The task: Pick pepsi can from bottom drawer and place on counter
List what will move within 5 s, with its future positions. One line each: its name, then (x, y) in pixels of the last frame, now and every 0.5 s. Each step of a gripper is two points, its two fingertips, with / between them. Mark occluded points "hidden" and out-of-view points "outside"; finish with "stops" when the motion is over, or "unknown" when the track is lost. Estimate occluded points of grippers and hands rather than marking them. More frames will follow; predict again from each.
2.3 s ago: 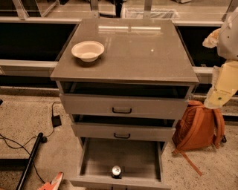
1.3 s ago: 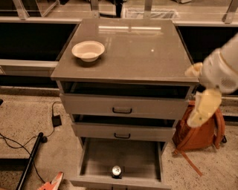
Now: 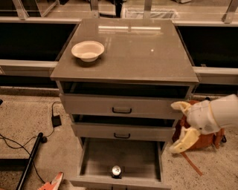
white robot gripper with yellow fingers: (171, 106)/(170, 150) (156, 120)/(152, 162) (148, 126)/(142, 167) (143, 129)/(138, 170) (137, 135)/(133, 176) (131, 141)/(127, 183) (128, 142)/(124, 182) (125, 143)/(119, 178) (121, 146)/(116, 176) (115, 150)/(112, 177) (108, 152)/(109, 181)

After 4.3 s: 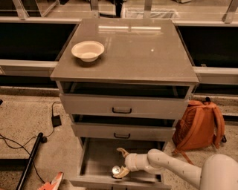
white robot gripper with yellow fingers: (117, 149)/(113, 176) (110, 151)/(110, 180) (107, 157)/(107, 177) (105, 161)/(106, 173) (109, 154)/(109, 180) (110, 149)/(111, 182) (110, 149)/(111, 181) (111, 151)/(111, 179) (112, 153)/(112, 178) (111, 156)/(111, 175) (111, 159)/(110, 172)

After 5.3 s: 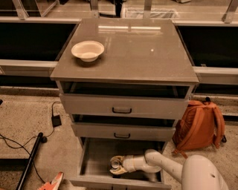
blue pepsi can: (116, 168) (119, 165) (126, 160) (146, 163) (158, 156) (165, 145) (173, 134) (183, 116) (179, 106) (170, 94) (152, 81)
white robot gripper with yellow fingers: (110, 160)/(110, 171) (115, 157)/(114, 168) (122, 151)/(120, 163) (141, 154)/(139, 168) (153, 147)/(151, 162) (160, 135)/(159, 150) (167, 123)/(167, 139) (175, 104)/(175, 121) (170, 93)/(171, 109) (161, 80)/(162, 96) (143, 66)/(143, 80)

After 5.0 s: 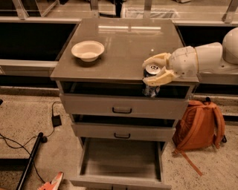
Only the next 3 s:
blue pepsi can: (152, 81) (148, 70) (149, 62) (149, 58) (149, 59) stops
white robot gripper with yellow fingers: (143, 66)/(143, 80) (141, 54)/(140, 67) (142, 45)/(140, 59) (143, 41)/(139, 54) (144, 41)/(139, 56) (146, 40)/(138, 57) (155, 34)/(138, 66)

